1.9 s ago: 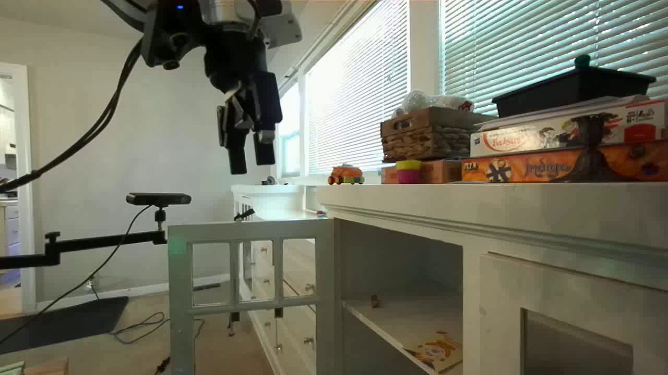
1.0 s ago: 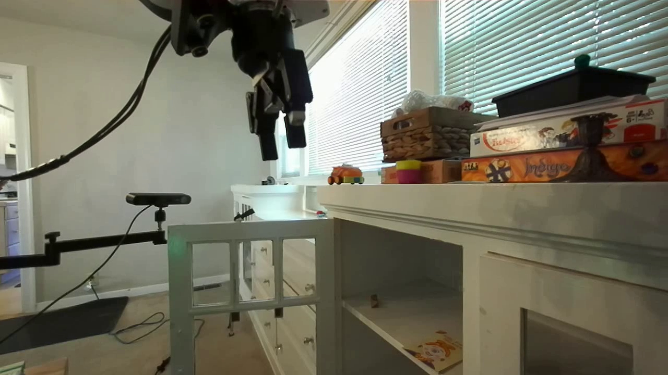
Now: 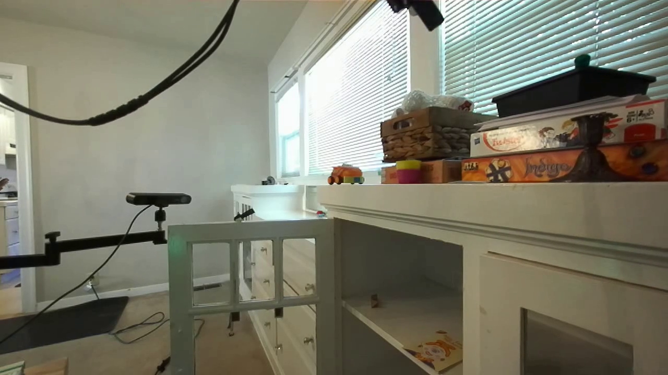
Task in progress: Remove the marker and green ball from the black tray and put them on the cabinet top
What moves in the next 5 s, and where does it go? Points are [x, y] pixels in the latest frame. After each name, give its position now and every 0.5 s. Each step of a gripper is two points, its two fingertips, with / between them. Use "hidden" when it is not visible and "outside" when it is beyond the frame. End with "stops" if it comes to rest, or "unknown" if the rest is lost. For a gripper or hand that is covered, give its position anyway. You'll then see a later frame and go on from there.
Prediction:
gripper: outside/[443, 23] outside/[523, 7] outside/[550, 5] outside/[543, 9] outside/[548, 30] [627, 5]/[551, 45] [631, 27]/[557, 60] [633, 38]/[560, 67] [628, 45]/[558, 71] [610, 64]/[575, 75] [603, 66]/[588, 71]

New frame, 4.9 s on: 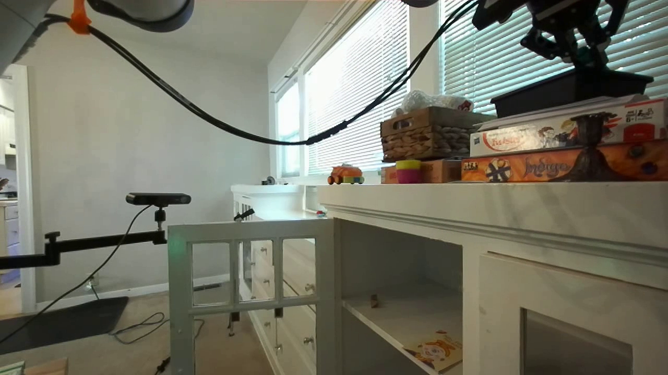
green-capped marker: [591, 72] [599, 49] [606, 15] [634, 1] hidden hidden hidden hidden hidden hidden hidden
gripper: [603, 66]/[588, 71] [602, 46]/[587, 52] outside/[573, 4] outside outside outside outside outside outside outside outside/[630, 29]

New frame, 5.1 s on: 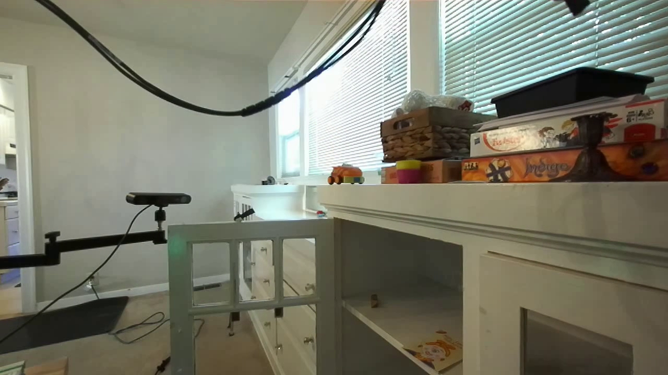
gripper: outside/[586, 8] outside/[514, 2] [589, 3]/[523, 33] [597, 18]/[531, 46] [609, 27]/[542, 53] [612, 47]/[547, 68] [611, 58]/[548, 78] [617, 68]/[553, 88] [616, 72]/[553, 91] [609, 75]/[548, 93] [603, 78]/[542, 96]

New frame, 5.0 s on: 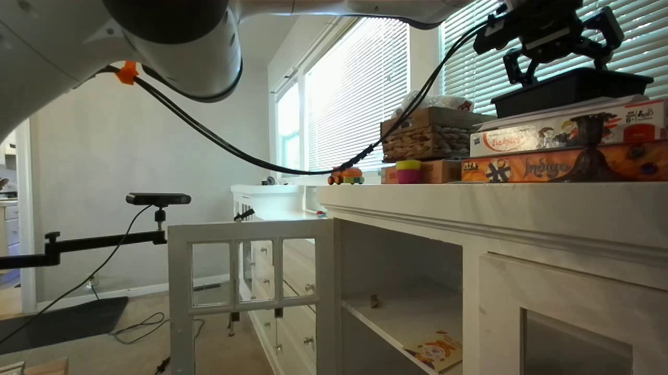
gripper: [603, 78]/[542, 96] [602, 80]/[541, 99] [608, 77]/[545, 100] [612, 67]/[546, 95] [612, 66]/[547, 94] [611, 70]/[546, 96] [617, 72]/[551, 98] [627, 71]/[560, 98] [632, 78]/[566, 104] [620, 94]/[578, 109] [616, 94]/[581, 107]

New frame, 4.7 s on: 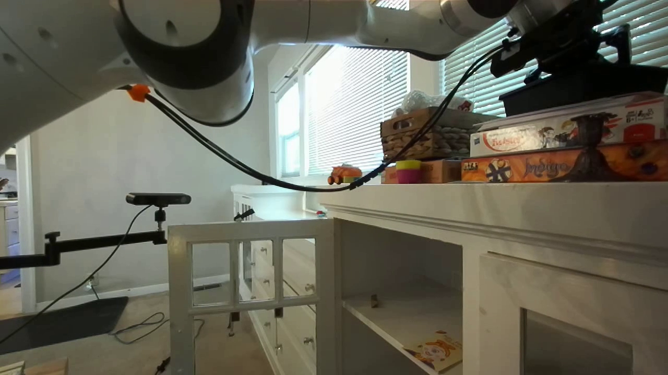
green tennis ball: hidden hidden hidden [553, 37] [518, 57] [480, 78] [454, 99] [461, 123] [469, 147] [476, 156] [482, 163]
gripper: [617, 94]/[581, 107] [611, 94]/[576, 107] [598, 74]/[564, 88] [573, 36]/[539, 53] [515, 21]/[482, 35] [470, 53]/[438, 60] [470, 98]/[440, 101] [483, 128]/[452, 130] [486, 147]/[455, 148] [493, 156]/[462, 156] [500, 162]/[468, 163]

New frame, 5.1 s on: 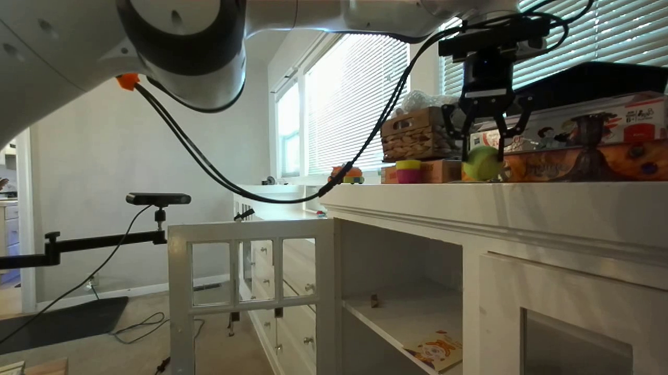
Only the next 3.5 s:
green tennis ball: [483, 164] [488, 164] [501, 165] [509, 166] stops
gripper: [500, 162]/[468, 163] [502, 162]/[468, 163] [515, 155]/[458, 158] [513, 154]/[456, 158] [480, 99]/[424, 106] [446, 52]/[390, 62] [441, 59]/[387, 69] [431, 56]/[384, 73]

